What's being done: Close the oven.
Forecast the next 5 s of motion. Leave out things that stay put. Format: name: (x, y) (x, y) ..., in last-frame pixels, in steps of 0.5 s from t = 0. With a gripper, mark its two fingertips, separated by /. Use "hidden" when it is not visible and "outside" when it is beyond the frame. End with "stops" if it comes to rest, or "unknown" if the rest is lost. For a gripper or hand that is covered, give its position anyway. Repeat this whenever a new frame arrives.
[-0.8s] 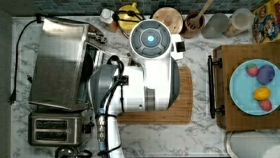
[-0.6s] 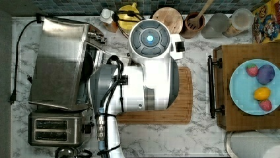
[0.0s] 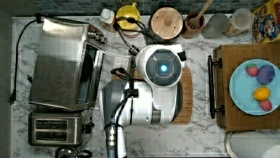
glass toaster oven door: (114, 82) (114, 82) (114, 82) (114, 82) (114, 82) (114, 82) (114, 82) (114, 82) (113, 82) (108, 81) (102, 79)
gripper: (147, 60)/(143, 57) (152, 77)/(148, 74) (150, 85)/(147, 84) (150, 85)/(148, 84) (148, 88)/(146, 87) (137, 90)/(135, 90) (133, 91)/(130, 90) (132, 91)/(130, 90) (129, 90)/(127, 90) (123, 88)/(120, 87) (111, 84)/(107, 82)

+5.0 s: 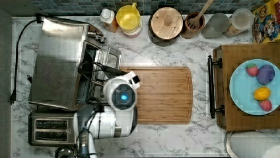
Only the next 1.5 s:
glass toaster oven door: (102, 79) (92, 77) (89, 76) (88, 76)
gripper: (111, 84)/(107, 82) (95, 74)/(91, 73) (85, 71)/(80, 70) (92, 77)/(88, 76)

